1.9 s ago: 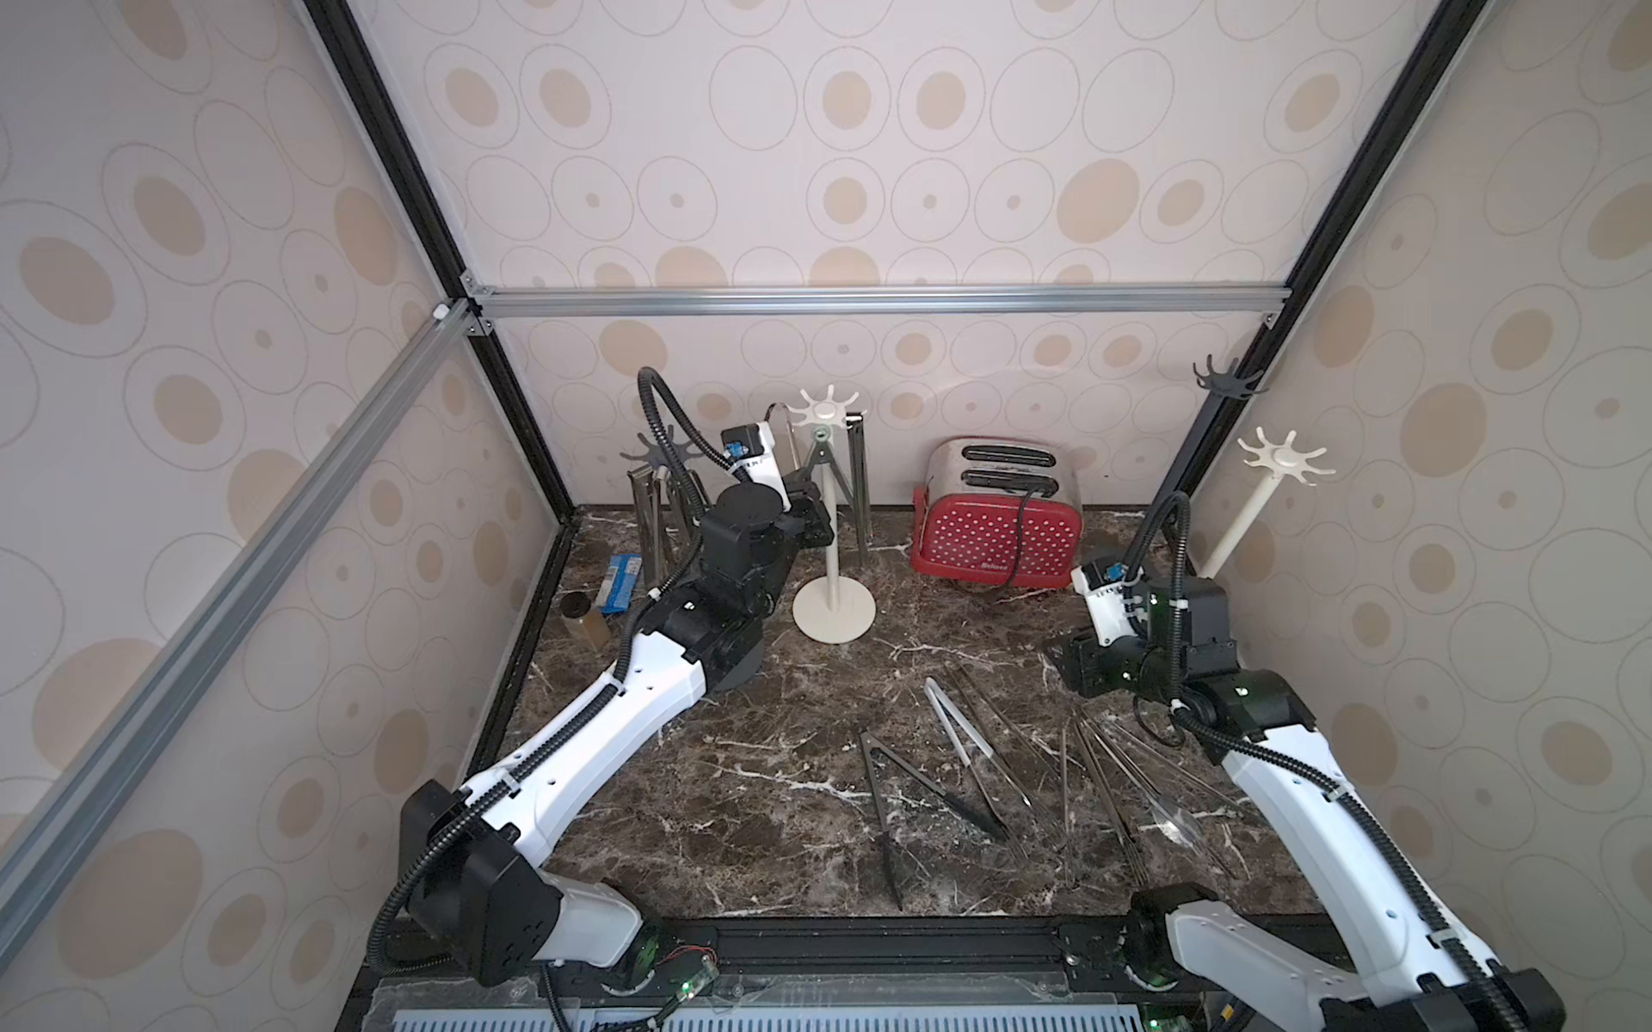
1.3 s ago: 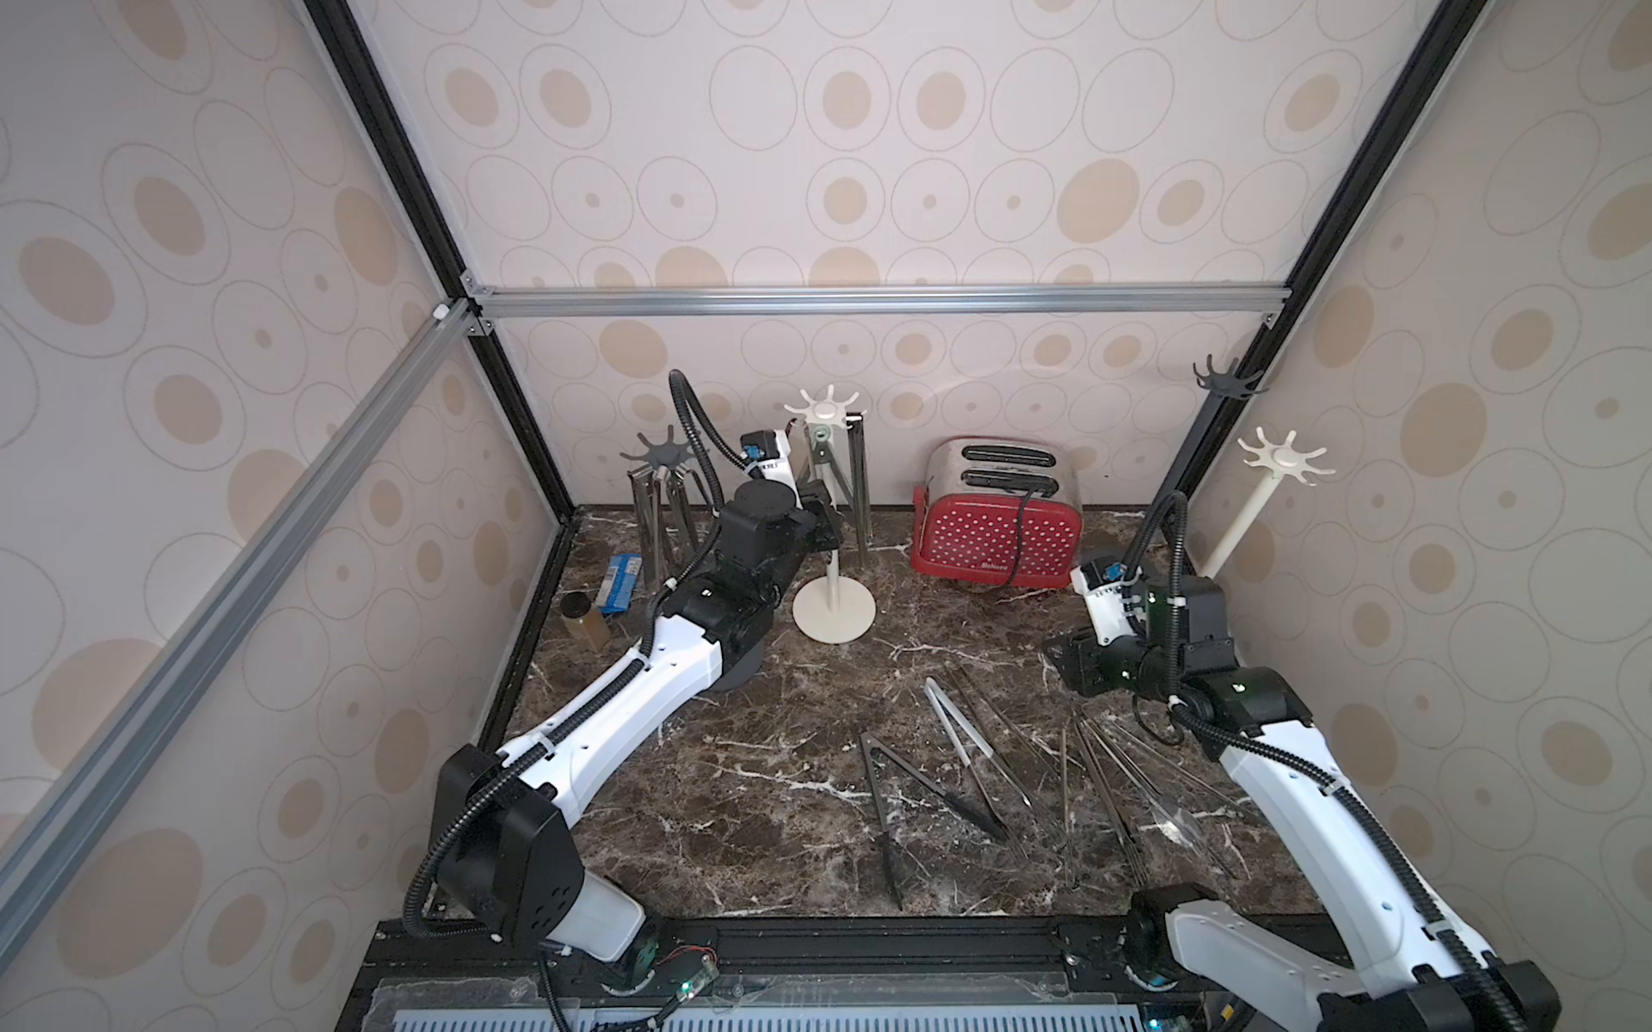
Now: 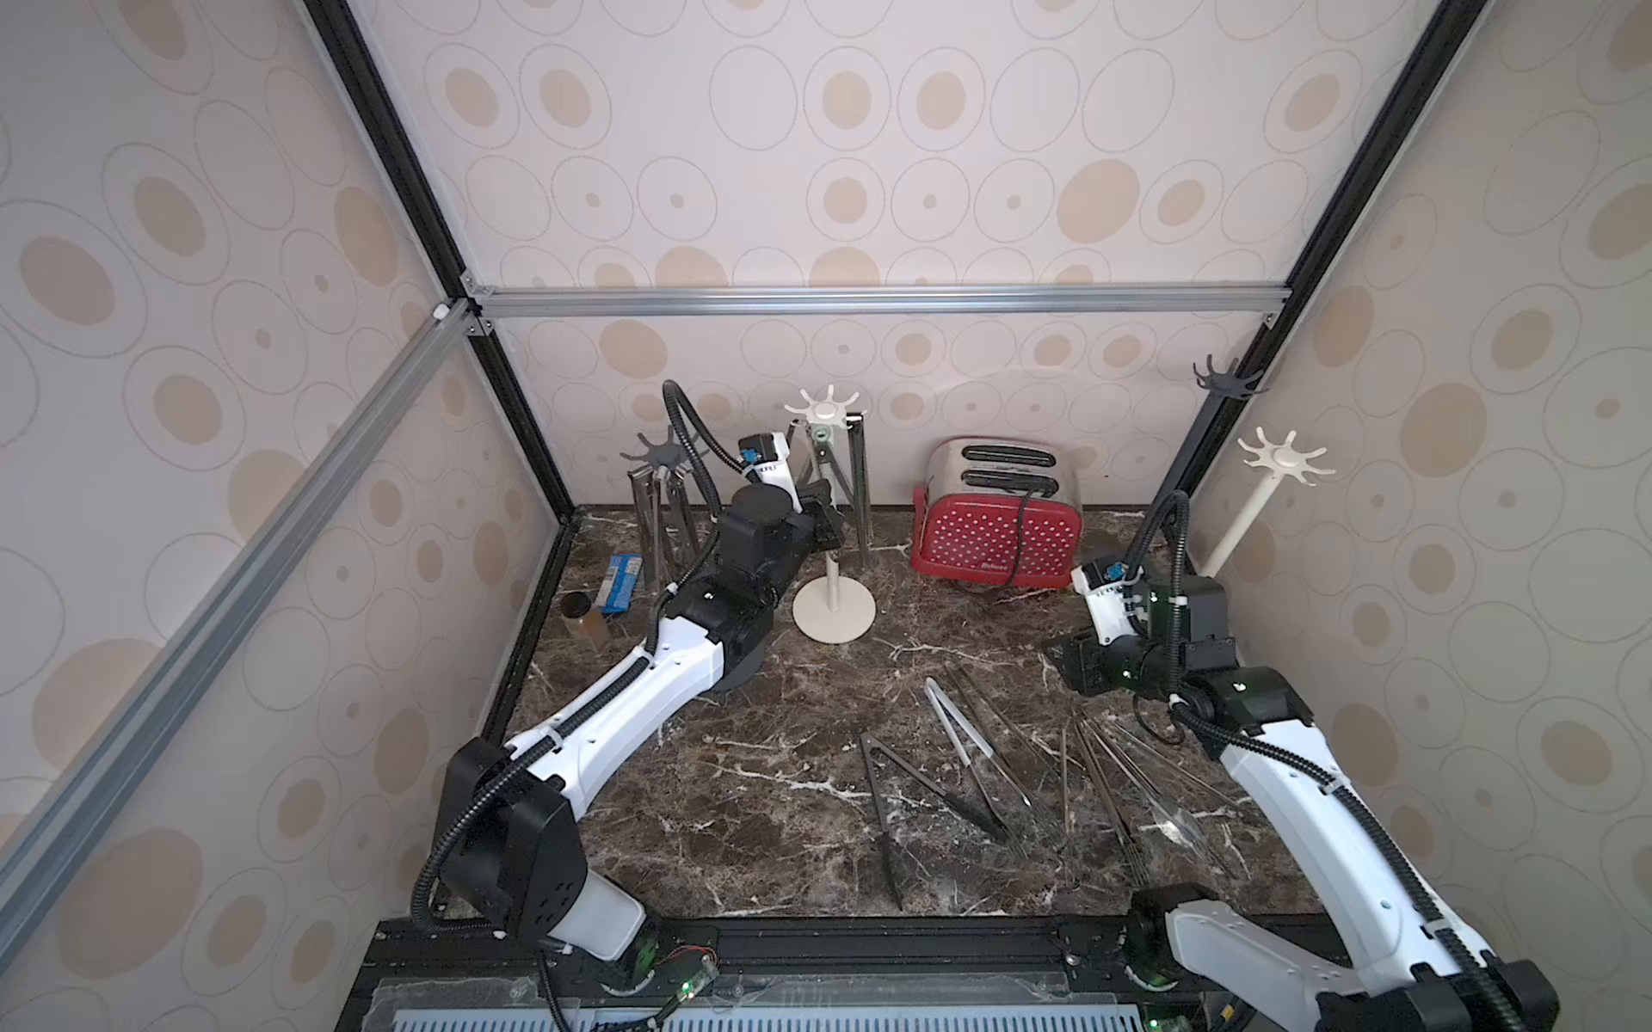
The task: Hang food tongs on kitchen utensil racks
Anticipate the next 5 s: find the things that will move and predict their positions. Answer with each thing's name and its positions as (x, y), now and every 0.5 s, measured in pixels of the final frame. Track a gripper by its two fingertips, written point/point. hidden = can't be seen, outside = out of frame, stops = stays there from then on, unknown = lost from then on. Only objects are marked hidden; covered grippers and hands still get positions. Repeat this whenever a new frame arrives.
robot's left gripper: (828, 485)/(828, 485) (827, 491)/(827, 491) (828, 492)/(828, 492) (827, 517)/(832, 516) (821, 526)/(841, 522) (817, 530)/(844, 526) (807, 536)/(840, 540) (777, 584)/(814, 593) (767, 613)/(805, 623) stops
robot's right gripper: (1046, 644)/(1075, 635) (1046, 644)/(1075, 635) (1046, 644)/(1075, 635) (1047, 642)/(1077, 633) (1047, 640)/(1077, 632) (1048, 639)/(1079, 630) (1078, 633)/(1115, 631) (1162, 638)/(1216, 652) (1203, 597)/(1261, 615) (1200, 551)/(1254, 564) (1198, 532)/(1235, 538)

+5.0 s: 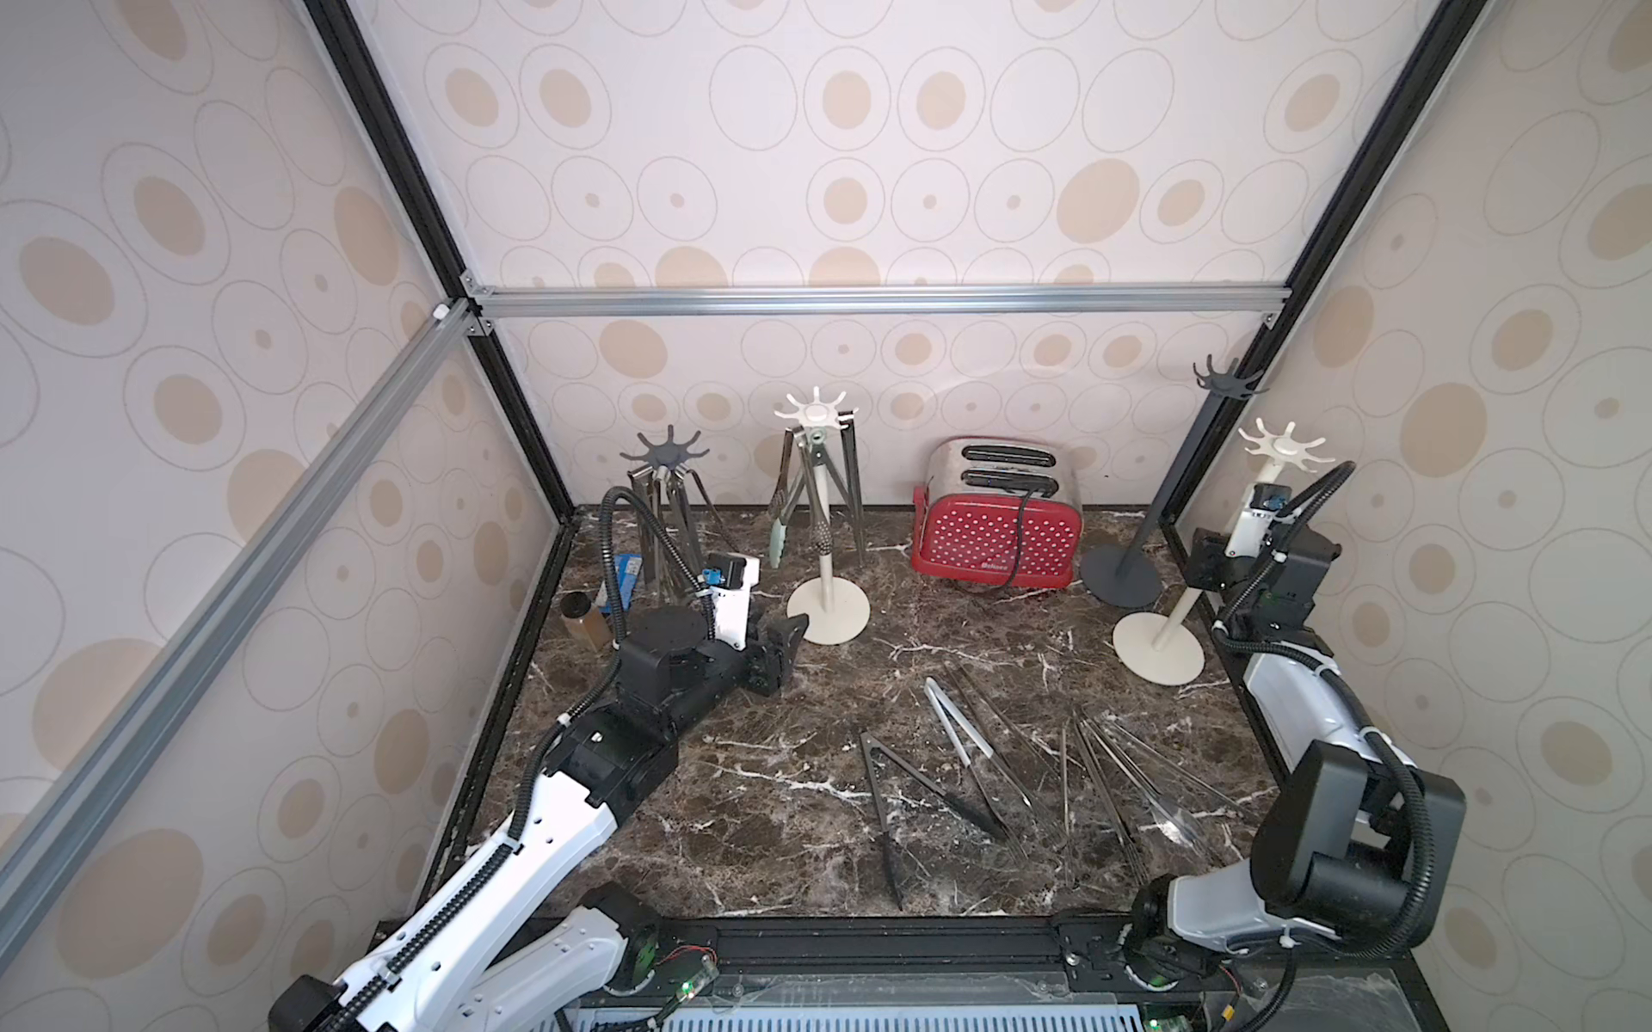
cream utensil rack: (1208, 568) (1200, 568) (1175, 535) (999, 542) (871, 592) (830, 612) (836, 613) stops
robot's left gripper: (770, 608)/(807, 617) (770, 612)/(806, 621) (762, 617)/(798, 626) (754, 627)/(790, 635) (739, 634)/(777, 640) (731, 637)/(769, 643) stops
robot's right gripper: (1198, 532)/(1235, 538) (1207, 531)/(1218, 532) (1188, 495)/(1200, 495) (995, 512)/(1004, 505) (824, 583)/(833, 573) (808, 588)/(817, 580) (822, 593)/(832, 586) (833, 587)/(843, 582) (838, 603)/(847, 598) (830, 593)/(840, 588) (827, 588)/(837, 583)

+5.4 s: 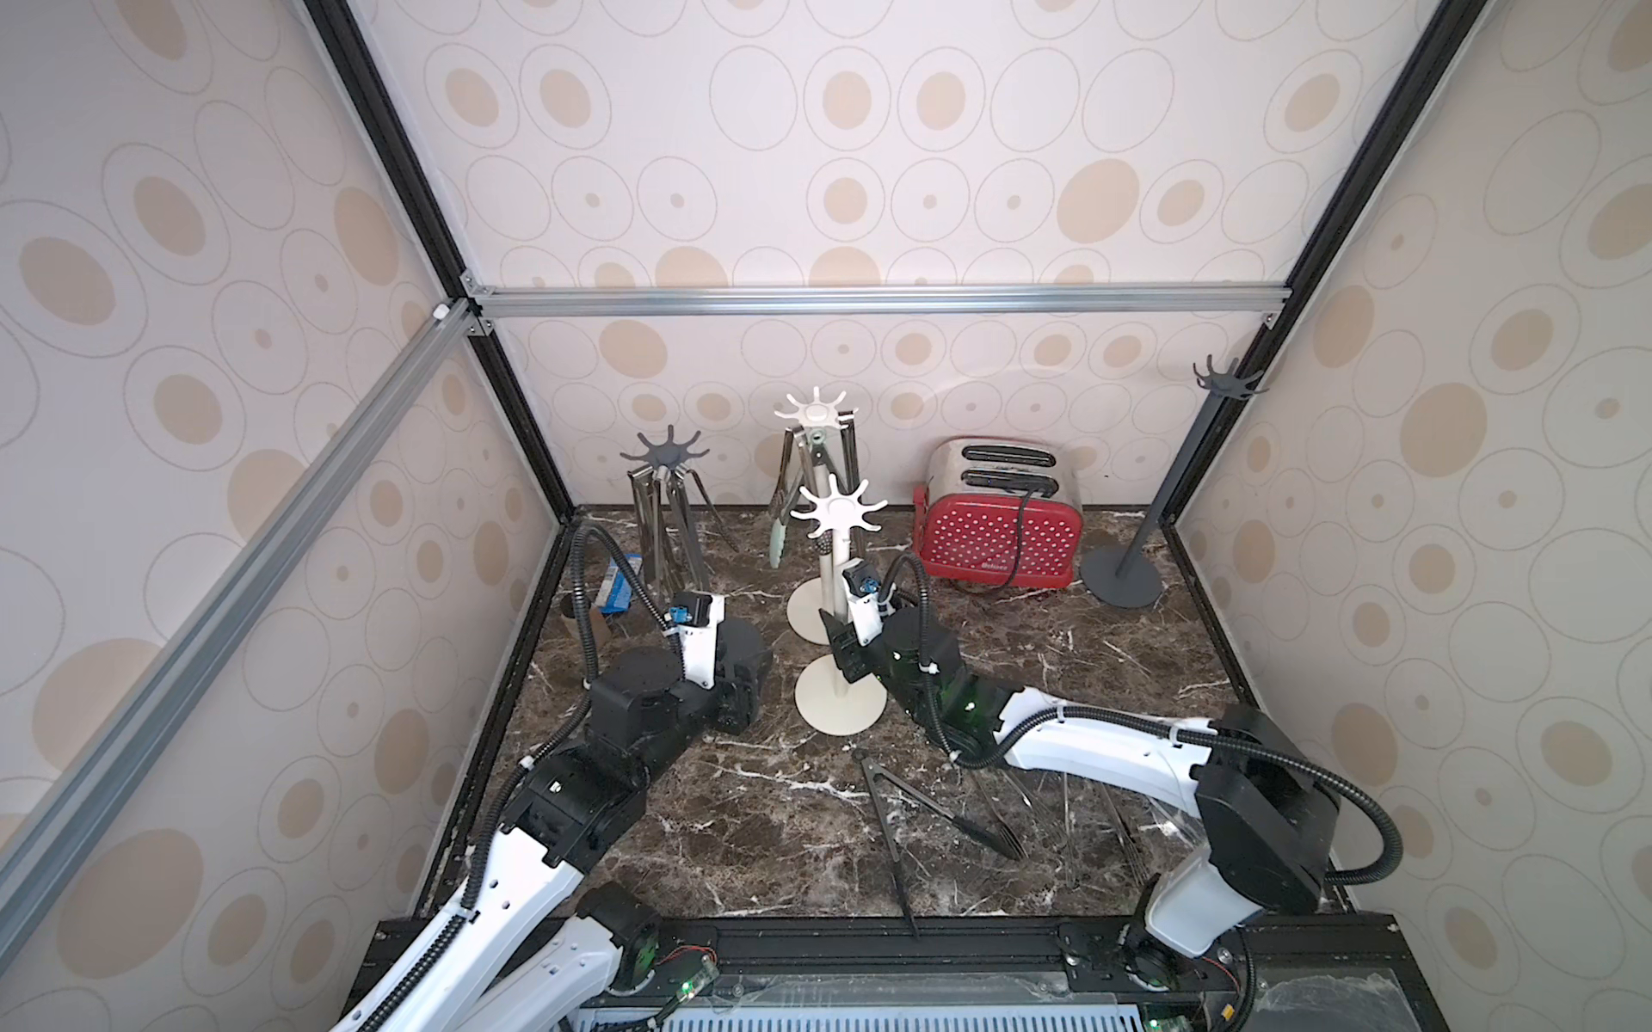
black-tipped steel tongs: (919, 826) (919, 826) (919, 826) (916, 826) (912, 826) (934, 769) (951, 681) (949, 625) (945, 612) stops
robot's right gripper: (822, 610)/(856, 591) (887, 655)/(920, 632) (927, 792)/(948, 773) (921, 812)/(935, 800) (924, 809)/(928, 806) (947, 748)/(951, 745) (972, 650)/(976, 647) (952, 590)/(953, 586) (936, 583)/(937, 579) stops

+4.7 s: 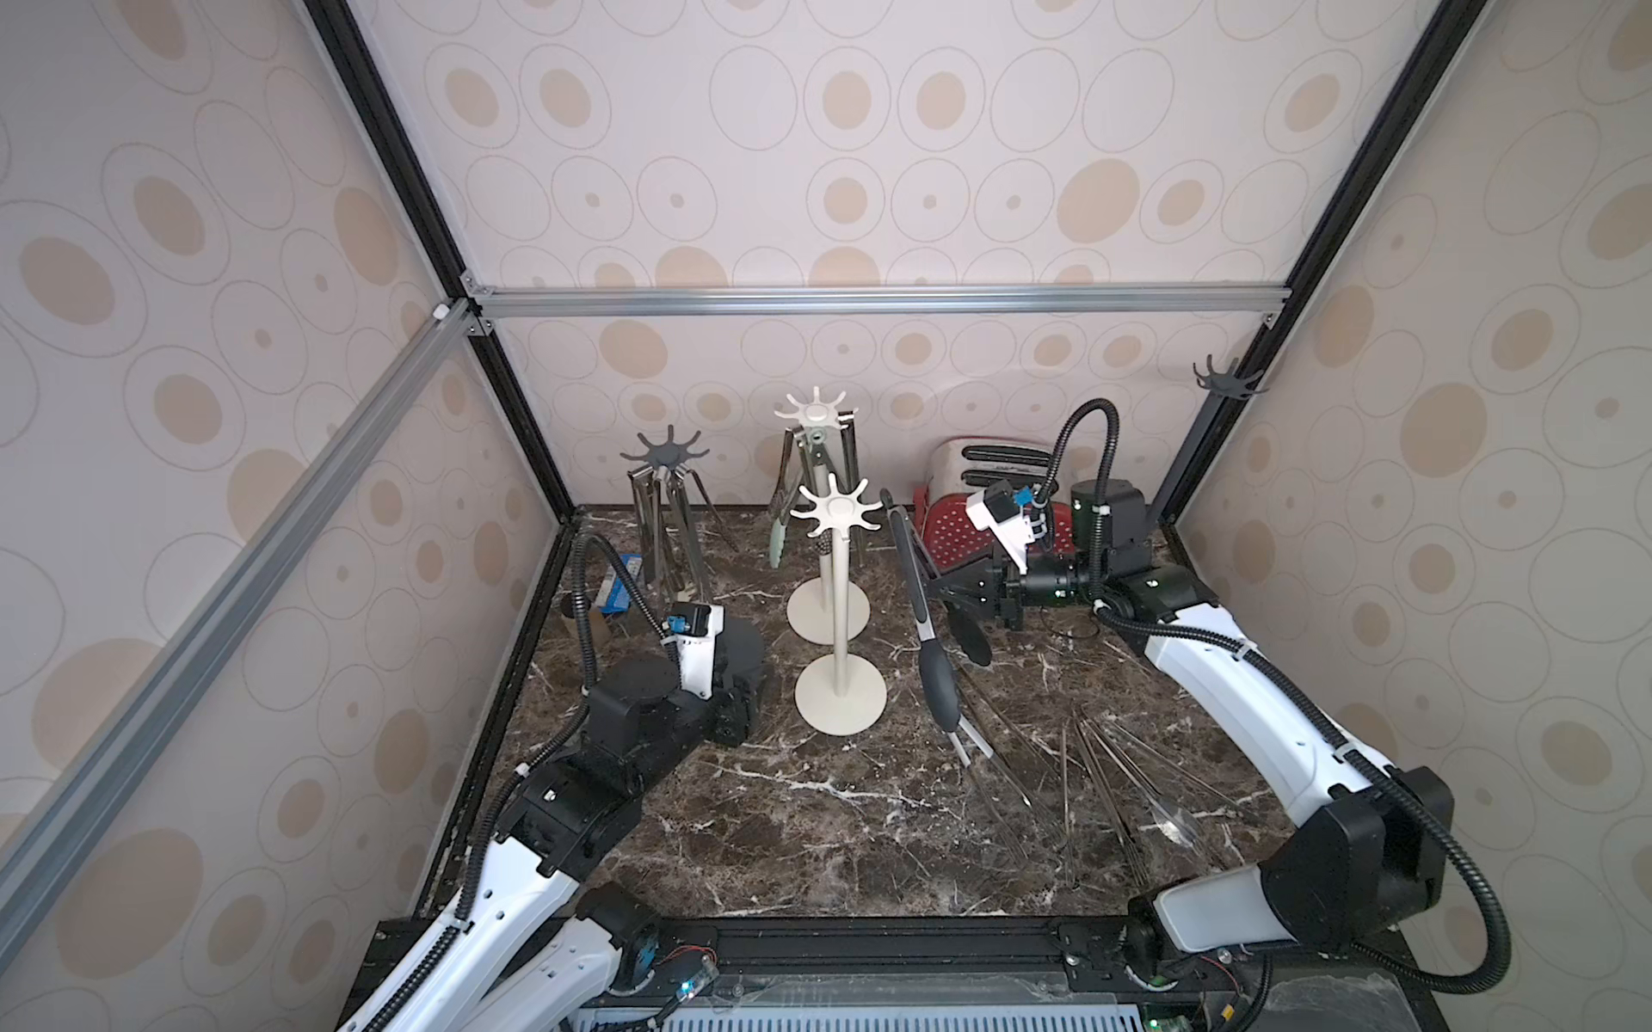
black-tipped steel tongs: (939, 609) (939, 609) (924, 617) (917, 619) (901, 617) (896, 607) (892, 592) (885, 589) (875, 596) stops
robot's left gripper: (734, 661)/(772, 667) (734, 661)/(772, 667) (734, 661)/(773, 667) (735, 661)/(773, 667) (735, 661)/(773, 668) (735, 664)/(774, 670) (735, 664)/(774, 671) (739, 668)/(778, 676) (764, 680)/(794, 684) (817, 715)/(846, 719) (823, 721)/(853, 722)
robot's right gripper: (931, 585)/(931, 581) (930, 592)/(930, 589) (914, 599)/(914, 595) (910, 600)/(910, 597) (905, 600)/(907, 592) (905, 601)/(907, 591) (907, 610)/(913, 591) (997, 634)/(1022, 622) (1081, 705)/(1114, 705) (1099, 730)/(1127, 737) (1034, 739)/(1054, 739)

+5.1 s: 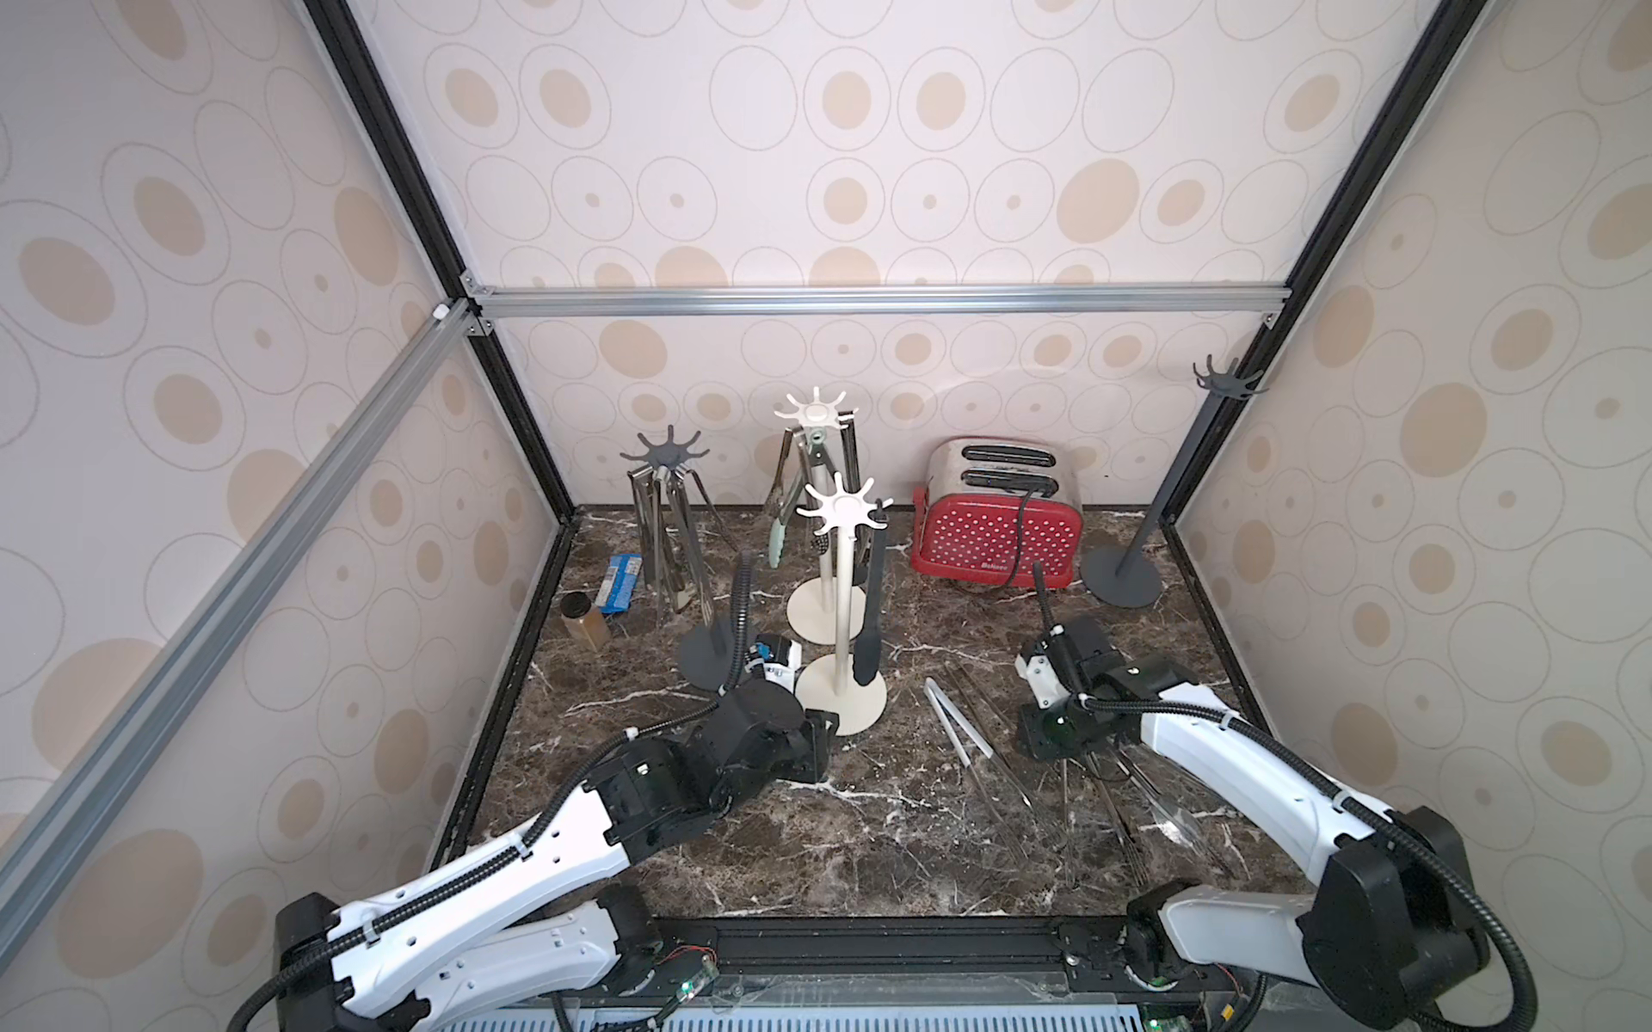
white-handled steel tongs: (976, 748) (976, 748) (976, 753) (981, 737) (986, 712) (987, 644) (964, 634) (942, 624) (925, 617) (916, 621) (908, 625)
robot's left gripper: (810, 719)/(841, 720) (775, 714)/(812, 713) (771, 718)/(808, 717) (769, 718)/(807, 717) (774, 719)/(811, 723) (866, 717)/(883, 734) (922, 686)/(933, 720) (929, 648)/(940, 688) (935, 642)/(946, 682) (895, 630)/(910, 674) (930, 630)/(944, 669)
robot's right gripper: (1019, 744)/(1037, 743) (997, 770)/(1012, 767) (999, 782)/(1009, 779) (991, 784)/(993, 783) (1010, 744)/(1011, 743) (986, 664)/(987, 663) (939, 638)/(939, 636) (926, 646)/(926, 644) (918, 649)/(918, 647) (927, 650)/(927, 649) (898, 658)/(898, 656)

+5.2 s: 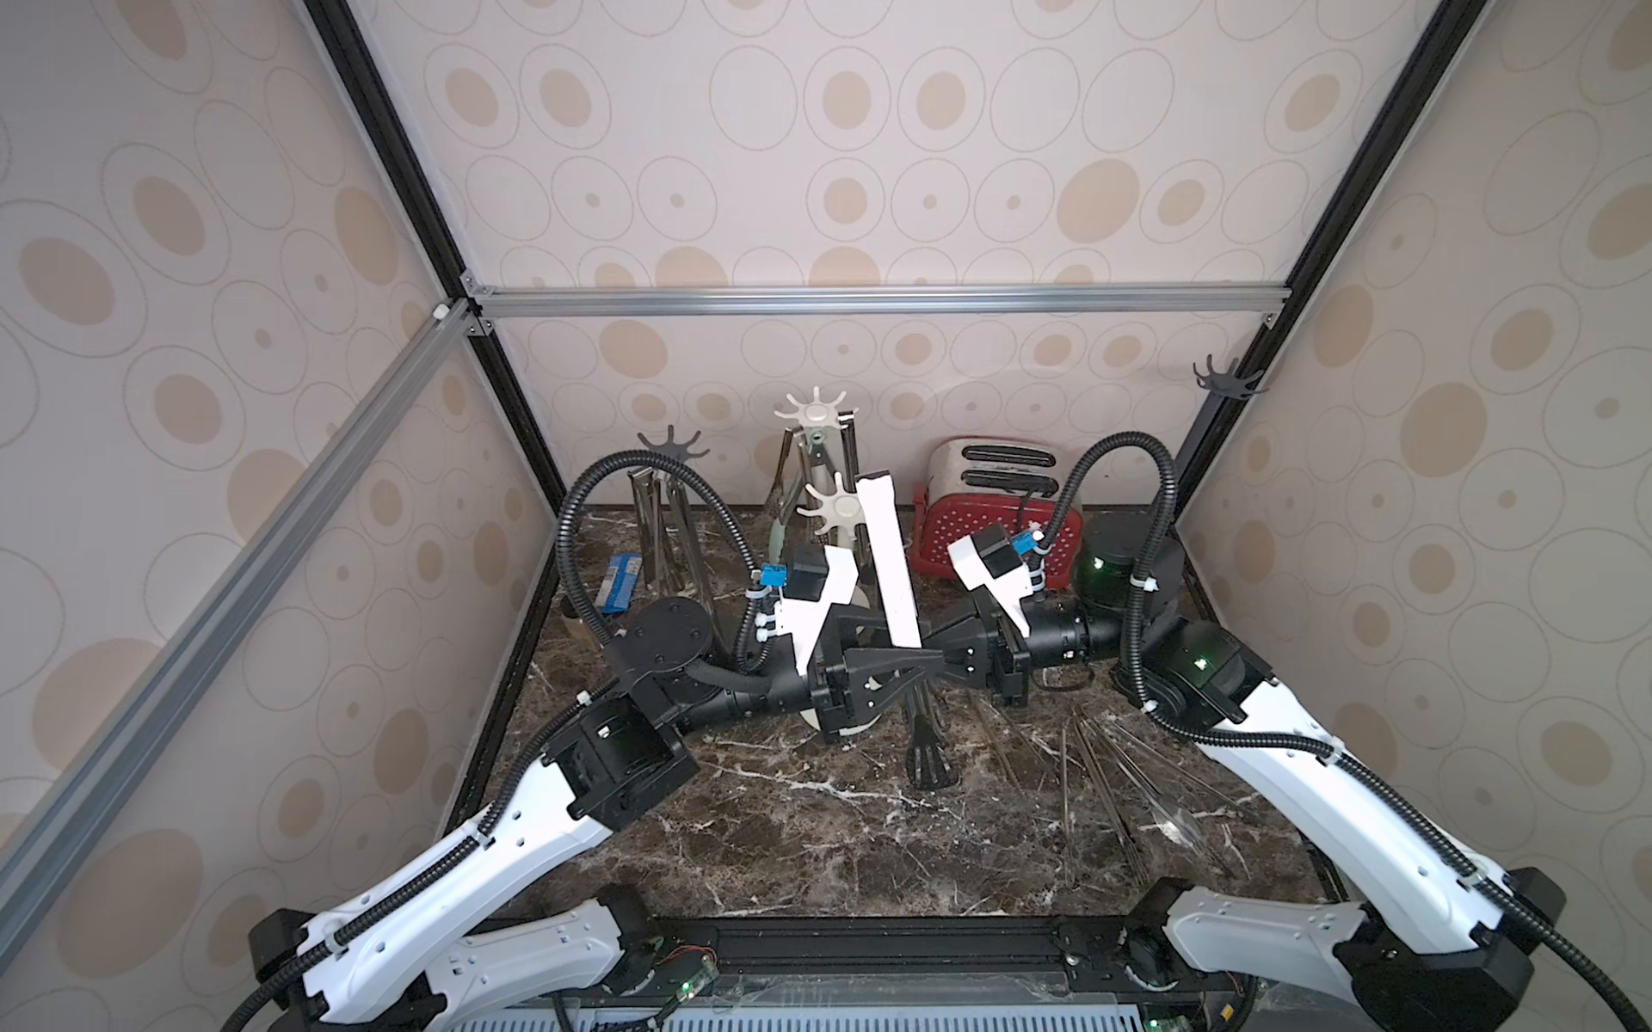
white-handled steel tongs: (903, 627) (892, 614) (844, 604) (780, 585) (803, 589) (815, 598) (817, 608) (817, 616) stops
robot's left gripper: (930, 632)/(939, 658) (933, 639)/(934, 641) (864, 620)/(866, 622) (802, 603)/(804, 604) (828, 604)/(830, 604) (835, 608)/(836, 609) (835, 623)/(837, 624) (833, 632)/(835, 633) (833, 635)/(835, 636) (834, 636)/(836, 638) (833, 651)/(837, 653)
robot's right gripper: (897, 657)/(897, 655) (894, 661)/(891, 641) (940, 666)/(945, 624) (966, 667)/(977, 632) stops

